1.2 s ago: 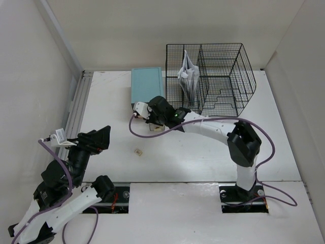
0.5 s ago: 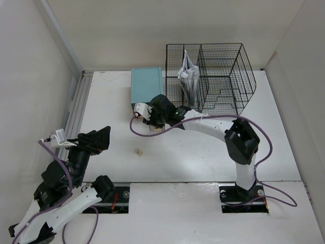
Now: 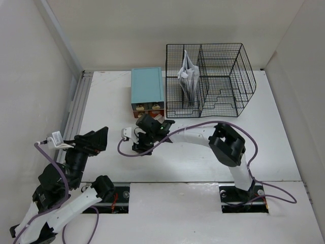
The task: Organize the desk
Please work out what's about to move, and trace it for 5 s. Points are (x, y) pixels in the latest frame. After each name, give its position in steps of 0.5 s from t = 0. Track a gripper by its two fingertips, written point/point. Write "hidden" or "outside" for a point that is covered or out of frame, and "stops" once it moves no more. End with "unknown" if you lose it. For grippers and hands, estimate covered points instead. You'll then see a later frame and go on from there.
robot's right gripper: (140, 155)/(140, 148) (137, 156)/(138, 147) (137, 156)/(140, 147) (135, 153)/(137, 148) (137, 149)/(138, 147) (142, 123)/(143, 120) (154, 112)/(155, 109) (153, 116)/(153, 116) (151, 126)/(151, 126) (158, 128)/(158, 128) (159, 116)/(159, 116)

